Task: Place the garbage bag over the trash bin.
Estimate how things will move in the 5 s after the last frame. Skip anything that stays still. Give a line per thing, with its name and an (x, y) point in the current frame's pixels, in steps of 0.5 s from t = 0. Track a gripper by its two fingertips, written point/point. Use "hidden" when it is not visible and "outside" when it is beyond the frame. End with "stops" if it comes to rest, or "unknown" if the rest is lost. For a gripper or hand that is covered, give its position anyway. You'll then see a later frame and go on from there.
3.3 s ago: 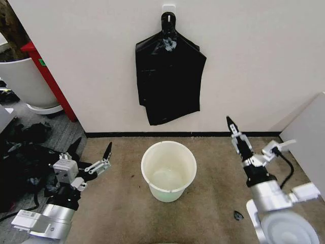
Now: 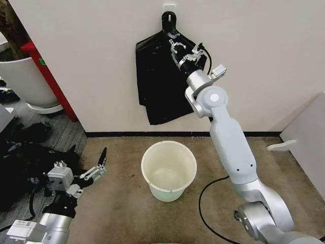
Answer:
robot's left gripper: (75, 146)/(104, 149) (76, 147)/(104, 149) (77, 147)/(106, 150) (78, 146)/(107, 149) (80, 146)/(109, 150) (81, 144)/(110, 148) (82, 143)/(111, 147) (89, 138)/(117, 145) (101, 106)/(127, 116) (124, 79)/(147, 89) (142, 78)/(163, 87)
robot's right gripper: (168, 35)/(168, 35) (168, 38)/(168, 38) (166, 64)/(166, 64) (168, 88)/(168, 88) (170, 111)/(170, 111) (168, 122)/(168, 122) (166, 132)/(166, 132) (164, 139)/(164, 139) (167, 133)/(167, 133) (164, 132)/(164, 132) (164, 131)/(164, 131)

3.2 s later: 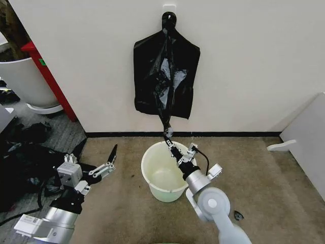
robot's left gripper: (85, 141)/(114, 146) (95, 130)/(122, 139) (105, 92)/(130, 102) (139, 82)/(160, 91) (146, 78)/(167, 88) (151, 79)/(171, 88) (154, 79)/(173, 88) (165, 79)/(173, 83) (165, 73)/(165, 73) (144, 63)/(145, 63) (142, 61)/(142, 61)
robot's right gripper: (165, 136)/(165, 136) (165, 136)/(165, 136) (165, 132)/(165, 132) (164, 131)/(164, 131) (165, 132)/(164, 132) (166, 131)/(166, 131) (166, 132)/(166, 132) (167, 134)/(167, 134) (173, 134)/(173, 134) (173, 134)/(173, 134) (182, 135)/(174, 135)

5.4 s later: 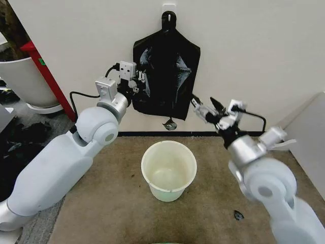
black garbage bag: (165, 76) (165, 76) (165, 76) (165, 76) (164, 77) (165, 89) (172, 101) (181, 99) (189, 99) (196, 103) (188, 113)
robot's left gripper: (145, 65)/(145, 65) (148, 63)/(148, 64) (145, 64)/(145, 64) (143, 64)/(143, 64) (138, 63)/(138, 63) (132, 99)/(132, 99) (141, 91)/(141, 91) (153, 78)/(153, 78) (152, 72)/(152, 72) (157, 70)/(157, 70) (150, 91)/(150, 91)
robot's right gripper: (210, 98)/(193, 95) (195, 77)/(176, 70) (191, 80)/(174, 73) (185, 75)/(179, 72) (188, 75)/(188, 74) (194, 100)/(194, 100) (201, 86)/(201, 86) (221, 78)/(220, 78) (248, 70)/(248, 70) (246, 66)/(246, 66) (219, 78)/(219, 78)

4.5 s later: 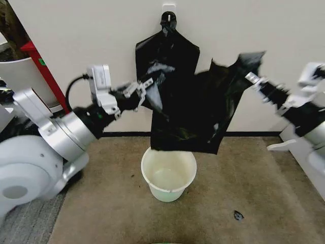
black garbage bag: (196, 103) (188, 113) (180, 123) (174, 129) (171, 129) (169, 130) (166, 128) (162, 144) (159, 155) stops
robot's left gripper: (157, 70)/(157, 70) (150, 91)/(150, 91) (140, 85)/(140, 85) (137, 100)/(137, 100) (134, 116)/(134, 116) (123, 104)/(123, 104) (118, 96)/(119, 97) (130, 123)/(130, 123) (134, 134)/(134, 134) (135, 116)/(135, 116) (128, 134)/(128, 134)
robot's right gripper: (246, 66)/(246, 66) (219, 78)/(219, 78) (214, 89)/(214, 89) (201, 117)/(201, 116) (187, 127)/(187, 127) (193, 106)/(193, 106) (187, 100)/(187, 100) (176, 127)/(176, 127) (172, 146)/(172, 146) (170, 135)/(170, 135) (171, 152)/(171, 152)

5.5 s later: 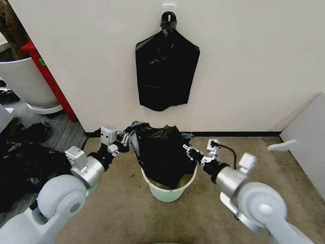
black garbage bag: (160, 152) (161, 157) (162, 162) (162, 171) (162, 178) (162, 168) (164, 174) (163, 181) stops
robot's left gripper: (135, 125)/(135, 125) (127, 148)/(127, 148) (126, 146)/(126, 146) (121, 167)/(121, 167) (117, 175)/(117, 175) (117, 153)/(118, 153) (131, 182)/(131, 182) (128, 183)/(128, 183) (124, 192)/(125, 192) (128, 178)/(128, 178) (128, 172)/(128, 172)
robot's right gripper: (179, 143)/(179, 143) (187, 159)/(187, 159) (192, 159)/(192, 159) (202, 183)/(202, 183) (204, 189)/(204, 189) (204, 154)/(204, 154) (189, 185)/(189, 185) (193, 191)/(193, 191) (197, 202)/(197, 202) (200, 192)/(200, 192) (207, 182)/(207, 181)

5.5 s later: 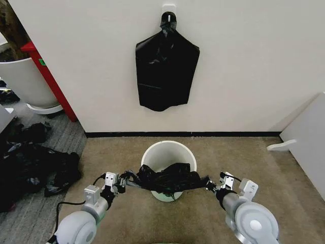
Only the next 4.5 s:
robot's left gripper: (128, 172)/(128, 172) (125, 162)/(125, 162) (122, 169)/(129, 171) (100, 176)/(118, 179) (93, 170)/(113, 175) (117, 172)/(134, 184) (104, 159)/(122, 170) (98, 138)/(120, 142) (83, 150)/(108, 151) (80, 154)/(105, 154)
robot's right gripper: (206, 179)/(206, 179) (215, 176)/(206, 171) (225, 185)/(205, 176) (230, 197)/(208, 187) (236, 204)/(214, 193) (217, 203)/(197, 193) (221, 189)/(201, 181) (228, 147)/(210, 145) (213, 120)/(198, 126) (185, 123)/(174, 133)

